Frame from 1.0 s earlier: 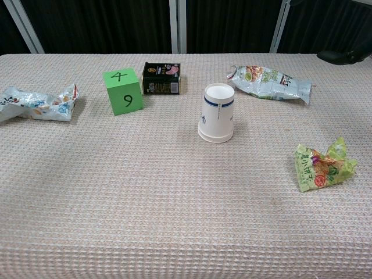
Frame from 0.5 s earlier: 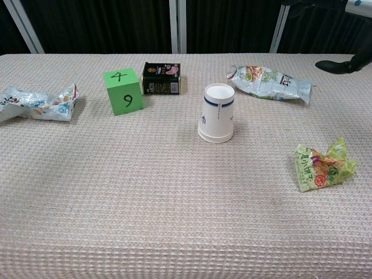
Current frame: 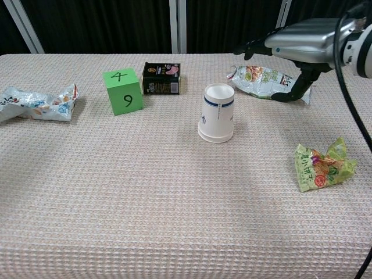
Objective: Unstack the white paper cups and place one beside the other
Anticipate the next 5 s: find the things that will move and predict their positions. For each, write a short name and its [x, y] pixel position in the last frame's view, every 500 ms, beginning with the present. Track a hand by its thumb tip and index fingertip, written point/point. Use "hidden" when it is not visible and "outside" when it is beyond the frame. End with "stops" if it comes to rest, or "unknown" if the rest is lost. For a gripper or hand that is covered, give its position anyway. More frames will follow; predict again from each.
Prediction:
white paper cup: [217, 111] [217, 111] [217, 111] [217, 111] [216, 107] [223, 87] [282, 58] [278, 95] [262, 109] [254, 116] [254, 115]
robot hand: [272, 97]/[234, 52] [236, 105]/[200, 70] [225, 105]/[196, 78] [224, 104]/[201, 85] [224, 100]/[204, 84] [235, 79]/[214, 59] [299, 49]/[282, 23] [292, 88]/[272, 70] [273, 103]/[254, 85] [265, 111]/[246, 93] outside

